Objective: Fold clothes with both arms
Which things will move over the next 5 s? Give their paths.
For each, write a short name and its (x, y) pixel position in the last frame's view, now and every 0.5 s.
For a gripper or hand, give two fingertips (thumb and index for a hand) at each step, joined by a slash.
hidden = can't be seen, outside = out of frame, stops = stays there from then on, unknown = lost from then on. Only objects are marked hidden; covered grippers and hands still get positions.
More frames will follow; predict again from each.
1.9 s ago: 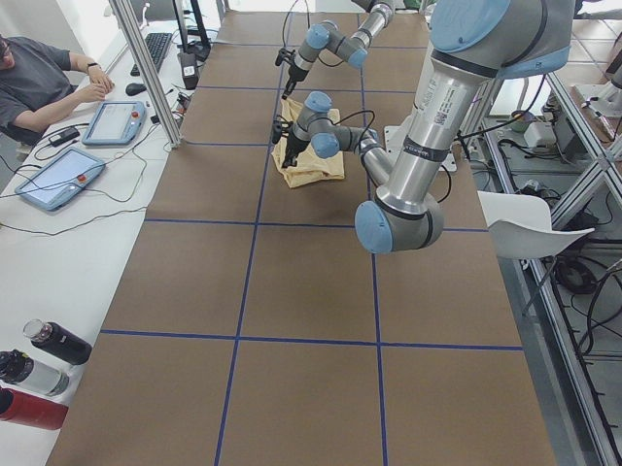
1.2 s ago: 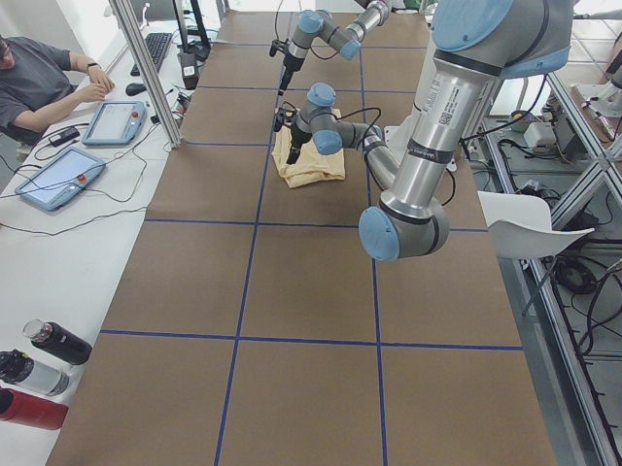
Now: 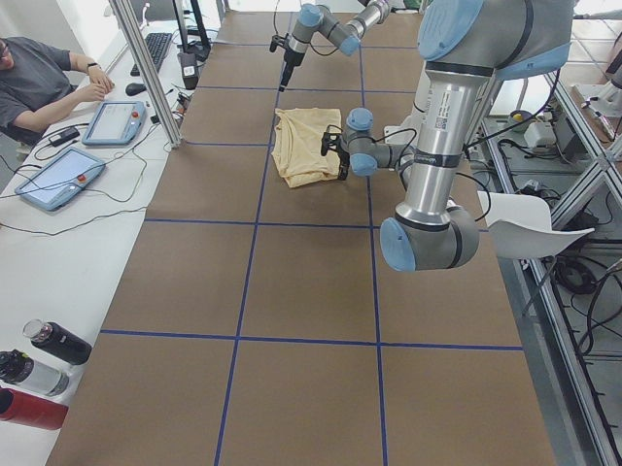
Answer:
pale yellow shirt: (308, 146) (308, 146) (304, 150) (299, 156) (292, 162) (277, 169) (265, 175) stops
robot's left gripper: (339, 179)/(341, 161) (343, 177)/(345, 166) (338, 170)/(338, 169) (314, 180)/(314, 180) (270, 197)/(271, 197) (220, 190)/(220, 190) (209, 194)/(214, 189) (213, 202)/(225, 186) stops
robot's right gripper: (282, 92)/(285, 81) (282, 92)/(285, 81) (282, 92)/(285, 81) (282, 92)/(285, 81) (282, 92)/(285, 82) (282, 93)/(285, 82) (283, 97)/(286, 87) (274, 120)/(280, 109) (273, 145)/(280, 132) (280, 156)/(286, 141) (285, 158)/(287, 141)

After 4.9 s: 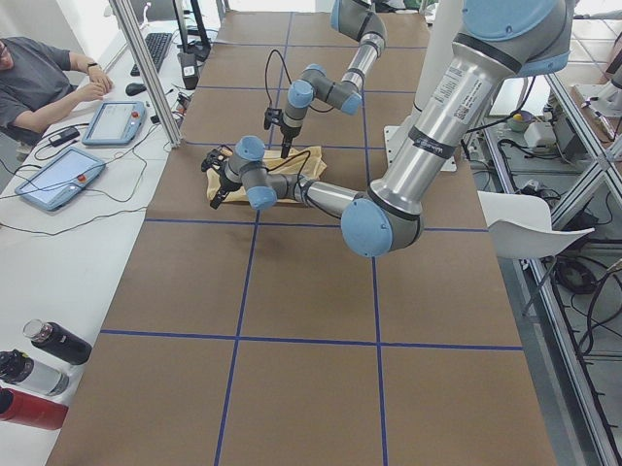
pale yellow shirt: (265, 175) (265, 175) (265, 175) (265, 175) (265, 175) (265, 175) (265, 175) (265, 175) (269, 171) (279, 161) (290, 151)
robot's right gripper: (284, 158)/(287, 141) (288, 160)/(288, 142) (288, 155)/(287, 137) (292, 142)/(288, 123) (287, 143)/(289, 127) (289, 156)/(295, 145) (292, 158)/(296, 151) (294, 159)/(297, 152) (295, 156)/(296, 154) (296, 152)/(296, 151) (309, 132)/(309, 131)

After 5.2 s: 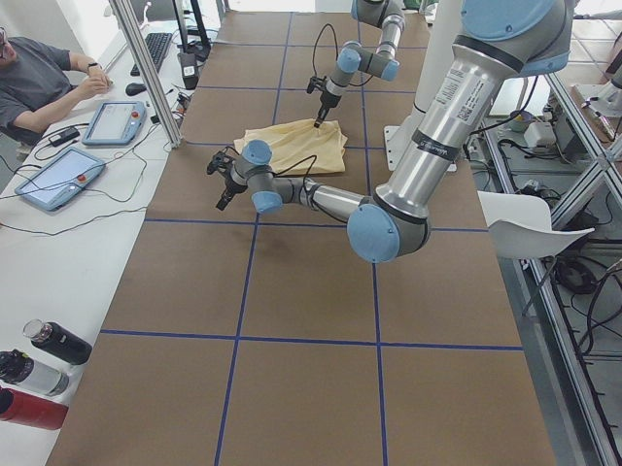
robot's left gripper: (220, 207)/(232, 189) (222, 204)/(234, 186) (245, 190)/(254, 169) (305, 174)/(309, 152) (346, 171)/(345, 151) (349, 171)/(348, 156) (348, 173)/(347, 160) (347, 173)/(347, 163) (347, 167)/(347, 166) stops
robot's right gripper: (317, 127)/(317, 126) (330, 124)/(330, 123) (324, 121)/(326, 113) (324, 113)/(327, 102) (324, 113)/(327, 101) (324, 113)/(327, 102) (324, 113)/(327, 102) (324, 113)/(327, 102) (325, 114)/(328, 103) (326, 122)/(329, 111) (325, 133)/(328, 123)

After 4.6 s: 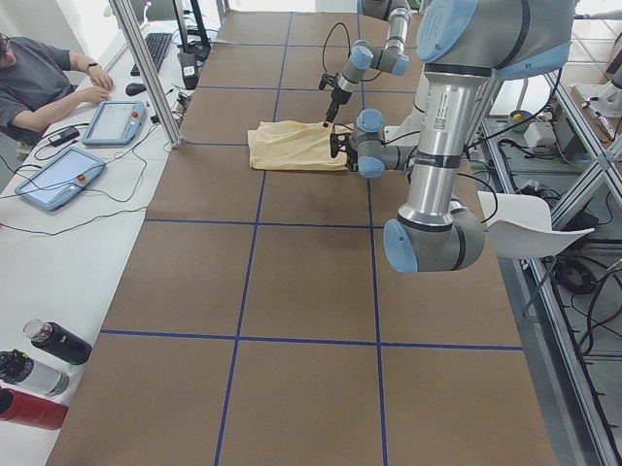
pale yellow shirt: (301, 146) (301, 146) (301, 146) (301, 146) (301, 145) (301, 144) (303, 143) (312, 139) (316, 137) (311, 138) (306, 141)
robot's left gripper: (347, 166)/(347, 165) (347, 166)/(347, 165) (348, 165)/(348, 165) (348, 164)/(348, 164) (348, 164)/(348, 164) (348, 163)/(348, 163) (349, 152)/(349, 152) (358, 140)/(358, 139) (363, 136)/(363, 136) (344, 132)/(344, 131) (315, 126)/(315, 125)
robot's right gripper: (325, 126)/(328, 116) (325, 133)/(328, 124) (326, 134)/(328, 126) (326, 134)/(328, 126) (326, 131)/(327, 128) (326, 130)/(327, 129) (327, 126)/(327, 126) (341, 116)/(341, 115) (343, 111)/(343, 110) (325, 109)/(325, 108) (311, 107)/(312, 106)

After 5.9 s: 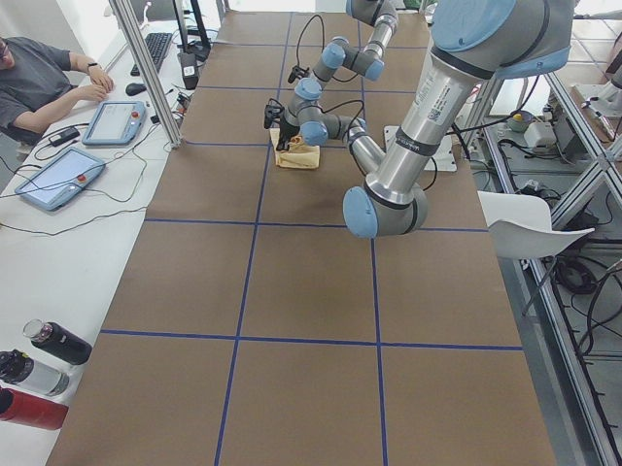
pale yellow shirt: (295, 145) (296, 145) (296, 145) (296, 145) (296, 145) (295, 145) (282, 143) stops
human hand (with watch) on the right: (101, 84)/(109, 90) (99, 82)/(107, 86) (98, 79)/(106, 81) (96, 78)/(104, 78) (95, 78)/(102, 77) (93, 78)/(100, 77) (94, 78)/(101, 78) (97, 79)/(103, 81) (99, 80)/(105, 83) stops
robot's left gripper: (279, 149)/(279, 149) (271, 154)/(275, 140) (264, 166)/(272, 148) stops
robot's right gripper: (294, 117)/(295, 116) (288, 115)/(292, 106) (304, 128)/(306, 114) (307, 136)/(303, 120) (304, 137)/(301, 125) (290, 125)/(290, 124) (261, 126)/(261, 125) (258, 132)/(256, 121) (280, 142)/(278, 125) (297, 141)/(295, 126) (306, 140)/(304, 127)

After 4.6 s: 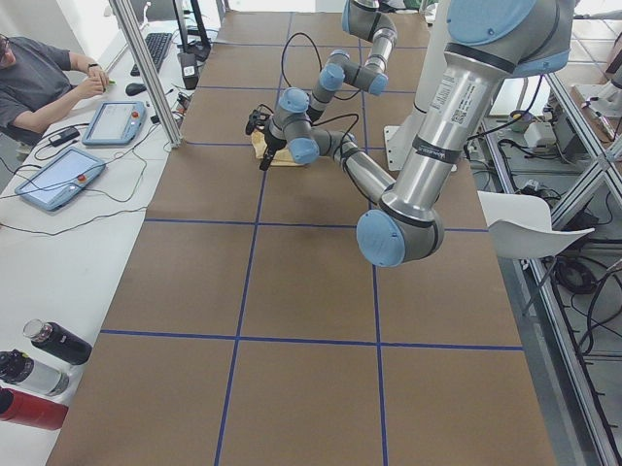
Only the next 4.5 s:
robot's left gripper: (262, 169)/(270, 150) (262, 169)/(270, 150) (263, 169)/(271, 150) (264, 168)/(272, 150) (264, 167)/(273, 148) (267, 164)/(275, 145) (270, 166)/(279, 147) (269, 177)/(282, 160) (250, 213)/(268, 195) (240, 288)/(262, 265)
robot's right gripper: (301, 141)/(299, 127) (306, 139)/(304, 127) (303, 135)/(303, 134) (287, 131)/(287, 131) (258, 118)/(258, 118) (246, 115)/(247, 113) (243, 109)/(247, 97) (258, 74)/(261, 62) (282, 36)/(281, 26) (309, 10)/(306, 0)

